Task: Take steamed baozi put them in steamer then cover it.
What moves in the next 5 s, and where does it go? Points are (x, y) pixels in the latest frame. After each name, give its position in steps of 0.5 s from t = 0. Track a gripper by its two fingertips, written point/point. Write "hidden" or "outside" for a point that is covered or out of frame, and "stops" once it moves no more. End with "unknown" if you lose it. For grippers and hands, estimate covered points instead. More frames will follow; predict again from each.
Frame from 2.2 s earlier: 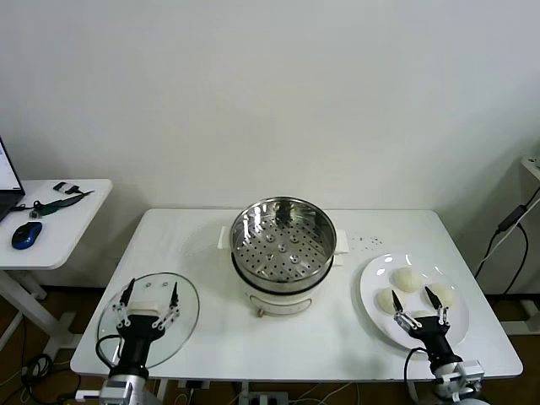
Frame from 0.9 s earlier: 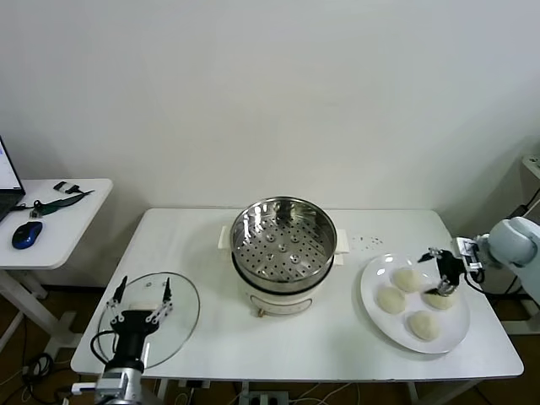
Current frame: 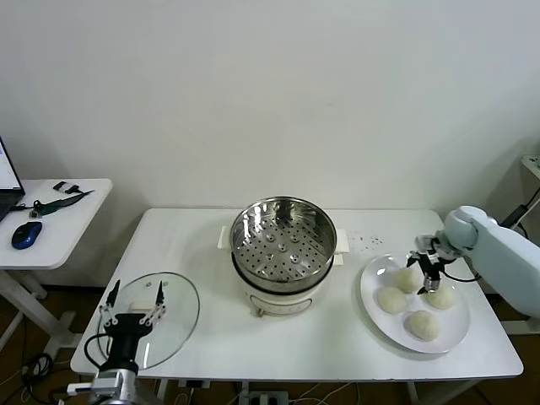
white baozi: (408, 279) (406, 279) (406, 273) (386, 235) (341, 200) (296, 206) (285, 219) (283, 224) stops
robot's left gripper: (119, 279)/(160, 280) (118, 281)/(159, 281) (115, 284)/(157, 284) (117, 286)/(159, 287) (114, 290)/(156, 290) (113, 289)/(156, 289) (113, 293)/(155, 292) (113, 294)/(155, 293) (112, 293)/(155, 293) (110, 295)/(153, 295) (108, 299)/(152, 299)
robot's right gripper: (406, 269)/(416, 296) (403, 269)/(413, 293) (403, 264)/(414, 286) (372, 213)/(391, 231) (306, 192)/(333, 200) (276, 213)/(303, 212) (271, 230)/(298, 227) (269, 223)/(298, 220) (294, 194)/(323, 205) (378, 220)/(393, 249) (396, 273)/(405, 303)

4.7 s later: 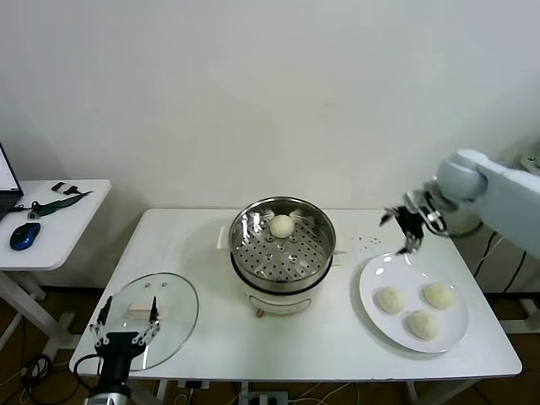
white baozi: (391, 300) (391, 300) (391, 300) (390, 299) (392, 279) (352, 213) (320, 213) (290, 229) (260, 246) stops
robot's left gripper: (111, 296)/(154, 296) (105, 301)/(149, 301) (105, 304)/(149, 303) (105, 306)/(148, 305) (109, 304)/(153, 304) (118, 305)/(161, 306) (124, 302)/(166, 305) (125, 300)/(167, 301) (125, 298)/(167, 300) (126, 300)/(168, 301) (116, 301)/(159, 302)
robot's right gripper: (390, 246)/(402, 276) (396, 280)/(403, 310) (392, 288)/(398, 317) (390, 290)/(396, 314) (390, 255)/(395, 279) (342, 191)/(346, 216) (281, 200)/(286, 225) (260, 228)/(265, 251) (260, 233)/(266, 261) (275, 215)/(283, 242) (346, 220)/(358, 250)

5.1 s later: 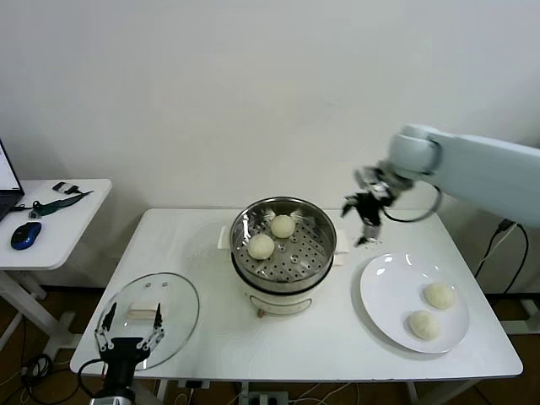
white baozi: (424, 325) (424, 325) (424, 325) (423, 324) (421, 315) (402, 268) (354, 217) (315, 242) (290, 263) stops
robot's left gripper: (116, 302)/(159, 302) (111, 302)/(154, 301) (110, 306)/(153, 306) (110, 309)/(153, 308) (109, 309)/(152, 308) (113, 307)/(156, 306) (119, 304)/(161, 305) (116, 310)/(158, 311) (115, 313)/(157, 313) (118, 313)/(159, 313) (114, 309)/(156, 309)
robot's right gripper: (361, 229)/(374, 260) (409, 288)/(423, 321) (426, 308)/(440, 341) (419, 311)/(432, 340) (417, 308)/(430, 334) (387, 246)/(407, 266) (328, 205)/(356, 214) (287, 243)/(315, 243) (276, 267)/(305, 265) (273, 260)/(305, 258) (315, 212)/(344, 227)

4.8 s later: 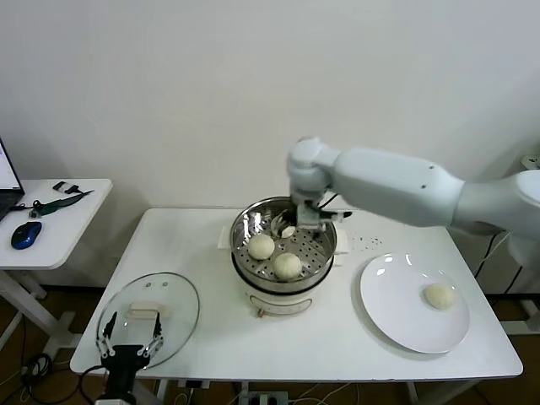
white baozi: (439, 295) (439, 295) (439, 295) (438, 293) (436, 283) (433, 273) (423, 250) (364, 200) (317, 211) (308, 223) (308, 231)
robot's left gripper: (116, 311)/(158, 311) (116, 307)/(158, 308) (116, 304)/(158, 305) (115, 309)/(158, 310) (116, 310)/(158, 311) (113, 309)/(156, 310) (119, 307)/(162, 308) (132, 304)/(174, 307) (140, 298)/(181, 301) (142, 294)/(183, 298) (143, 293)/(184, 297)
robot's right gripper: (290, 229)/(322, 236) (367, 214)/(387, 240) (429, 263)/(441, 293) (446, 283)/(457, 313) (437, 284)/(447, 313) (440, 285)/(448, 308) (419, 237)/(425, 259) (360, 185)/(364, 208) (314, 205)/(319, 228) (306, 228)/(311, 250) (309, 229)/(315, 255)

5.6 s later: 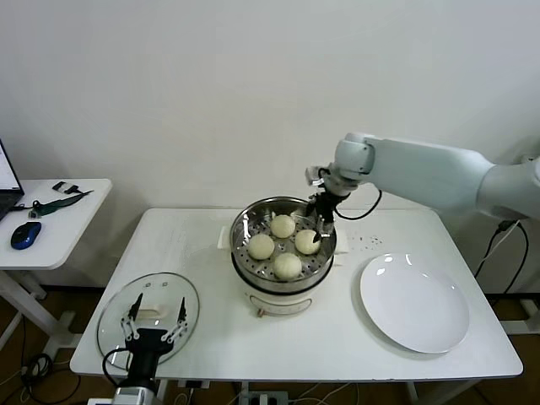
glass lid with white handle: (148, 321) (148, 321) (148, 321) (148, 321) (148, 321) (148, 321) (148, 321) (147, 320) (140, 315) (135, 292) (163, 248)
robot's left gripper: (142, 293)/(183, 296) (137, 288)/(179, 292) (129, 280)/(171, 286) (133, 273)/(160, 292) (150, 289)/(156, 312) (146, 289)/(148, 311) (143, 280)/(146, 300) (147, 281)/(150, 293) (145, 282)/(145, 284) (129, 255)/(130, 257) (157, 212)/(158, 214)
robot's right gripper: (310, 214)/(316, 242) (312, 186)/(312, 216) (337, 175)/(320, 200) (384, 192)/(358, 207) (420, 229)/(392, 238) (429, 246)/(399, 253) (427, 253)/(398, 260) (425, 257)/(396, 265) (426, 256)/(396, 265) (426, 252)/(397, 261) (424, 246)/(395, 255)

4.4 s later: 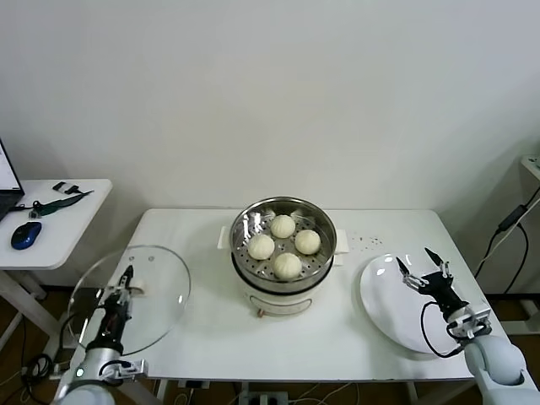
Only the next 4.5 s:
glass lid with white handle: (129, 300) (157, 257) (207, 235) (260, 229) (277, 232) (285, 237) stops
robot's left gripper: (132, 265)/(133, 267) (145, 217)/(147, 220) (205, 198)/(206, 200) (261, 192)/(261, 195) (286, 198)/(286, 200) (287, 202)/(287, 205) (284, 204)/(284, 206) (284, 205)/(284, 208) (283, 201)/(283, 211) (275, 200)/(277, 225)
robot's right gripper: (426, 254)/(397, 262) (424, 247)/(396, 256) (427, 248)/(398, 257) (435, 251)/(405, 259) (438, 254)/(408, 262) (437, 255)/(408, 263) (437, 257)/(408, 265) stops

